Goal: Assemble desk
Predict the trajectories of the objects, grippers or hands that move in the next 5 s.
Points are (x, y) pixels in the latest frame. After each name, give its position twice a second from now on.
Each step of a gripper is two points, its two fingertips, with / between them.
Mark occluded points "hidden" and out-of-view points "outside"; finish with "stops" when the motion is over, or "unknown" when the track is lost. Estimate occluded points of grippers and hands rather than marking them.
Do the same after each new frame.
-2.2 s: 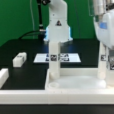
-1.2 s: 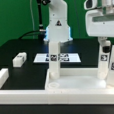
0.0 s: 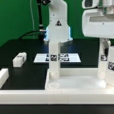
gripper: (109, 55)/outside (113, 55)/outside (112, 53)/outside (106, 54)/outside (111, 56)/outside (111, 56)/outside (110, 56)/outside (109, 55)/outside (104, 57)/outside (106, 58)/outside (110, 58)/outside

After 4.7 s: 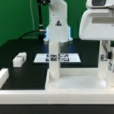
gripper: (112, 58)/outside (108, 58)/outside (105, 58)/(112, 60) (112, 57)/(112, 60) outside/(113, 58) (112, 57)/outside (103, 57)/outside (105, 58)/outside (105, 57)/(112, 58) (105, 57)/(108, 58) (109, 56)/outside

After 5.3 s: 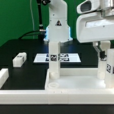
white desk leg: (111, 68) (112, 68) (112, 68) (110, 68) (109, 69) (110, 69) (109, 69) stops
white desk top: (81, 81) (81, 81) (81, 81) (80, 81) (79, 81) (79, 80) (78, 80) stops
white desk leg: (55, 60) (55, 60) (55, 60) (55, 60) (55, 59) (55, 58) (55, 57) (54, 58) stops
gripper: (105, 57)/outside (105, 57)/outside (109, 57)/outside (106, 55)/outside (105, 55)/(112, 57) (110, 55)/(110, 57) (109, 55)/(105, 58) (109, 39)/(105, 41) (107, 38)/(103, 39) (84, 30)/(85, 27) (63, 31)/(73, 26)

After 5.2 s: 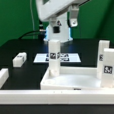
white desk leg: (20, 60) (20, 60) (20, 60) (20, 60) (20, 60) (20, 60) (20, 60) (20, 60) (20, 60) (21, 60) (22, 57)
gripper: (58, 32)/(71, 27) (25, 40)/(44, 38) (21, 42)/(41, 41) (10, 47)/(29, 47) (1, 50)/(19, 49) outside/(17, 50) (8, 55)/(25, 53) (9, 59)/(25, 58) (13, 60)/(28, 59) (17, 60)/(24, 59) (17, 59)/(24, 59)

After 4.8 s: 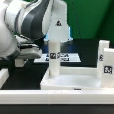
white desk leg: (22, 59) (23, 51) (24, 40) (22, 33) (23, 27) (34, 23) (30, 32) (40, 36) (40, 38) (36, 45) (39, 51)
gripper: (17, 60)/(24, 59) (18, 46)/(25, 45) (19, 40)/(27, 39) (12, 23)/(21, 22) (14, 21)/(24, 20) (29, 18)/(39, 17) (27, 23)/(37, 23) (42, 29)/(54, 28) (33, 29)/(44, 29) (30, 33)/(41, 34) (38, 43)/(48, 44)

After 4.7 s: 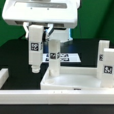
white desk leg: (108, 68) (108, 68) (108, 68) (108, 68) (106, 68) (106, 68) (106, 68) (106, 68) (106, 68) (108, 68) (110, 68)
white desk leg: (36, 48) (41, 53) (46, 58) (50, 62) (49, 63) (48, 64) (48, 64) (48, 64) (49, 64) (50, 64) (51, 64)
gripper: (31, 39)/(42, 40) (41, 44)/(52, 45) (43, 51)/(53, 52) (45, 53)/(56, 54) (43, 54)/(54, 55) (37, 54)/(60, 55) (37, 54)/(60, 56) (41, 45)/(64, 45) (41, 49)/(65, 46) (39, 54)/(62, 52) (46, 54)/(56, 54)

